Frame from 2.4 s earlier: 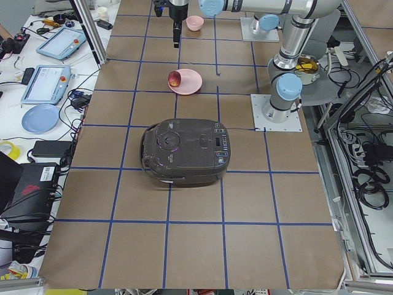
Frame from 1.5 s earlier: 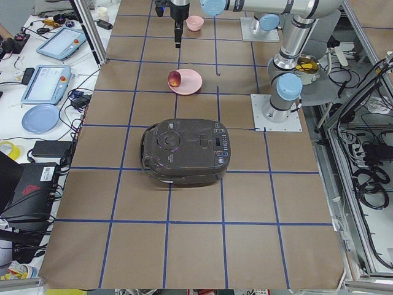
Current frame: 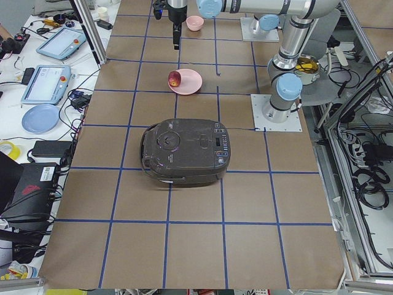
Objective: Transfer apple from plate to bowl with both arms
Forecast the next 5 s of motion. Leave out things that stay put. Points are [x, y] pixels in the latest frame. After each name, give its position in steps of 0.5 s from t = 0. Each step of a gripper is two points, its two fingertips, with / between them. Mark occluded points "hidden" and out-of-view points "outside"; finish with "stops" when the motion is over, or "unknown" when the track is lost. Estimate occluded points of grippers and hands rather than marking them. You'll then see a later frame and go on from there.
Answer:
red apple: [174, 79] [174, 79] [174, 79] [174, 79] [174, 79] [174, 79] [174, 79] [174, 78] [173, 75] [172, 72] [171, 68]
left gripper: [176, 50]/[177, 42] [175, 51]/[176, 43] [174, 51]/[175, 44] [172, 57]/[173, 49] [169, 67]/[170, 60] [165, 78]/[167, 70] [170, 83]/[172, 75] [172, 83]/[173, 74] [171, 80]/[172, 71] [170, 77]/[171, 68] [169, 74]/[170, 65]
right gripper: outside outside outside outside outside [194, 17]/[193, 12] [195, 21]/[194, 16] [196, 22]/[195, 18] [195, 25]/[194, 21] [194, 30]/[193, 26] [193, 35]/[192, 31]

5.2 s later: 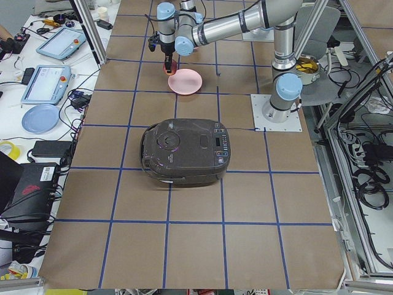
red apple: [170, 67] [171, 69] [176, 59] [183, 48] [190, 41] [193, 39] [194, 41] stops
left gripper: [168, 73]/[170, 64] [169, 74]/[170, 66] [176, 64]/[177, 55] [184, 53]/[184, 45] [191, 45]/[191, 38] [195, 43]/[194, 36] [195, 45]/[194, 37] [195, 45]/[194, 37] [194, 44]/[194, 37] [188, 42]/[188, 35] [177, 39]/[178, 32]

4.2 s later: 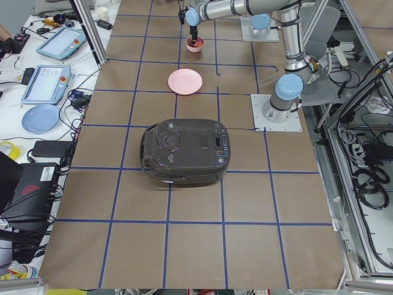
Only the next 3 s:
left gripper: [194, 44]/[193, 37] [183, 41]/[184, 34] [176, 40]/[177, 33] [175, 43]/[176, 36] [175, 45]/[176, 37] stops

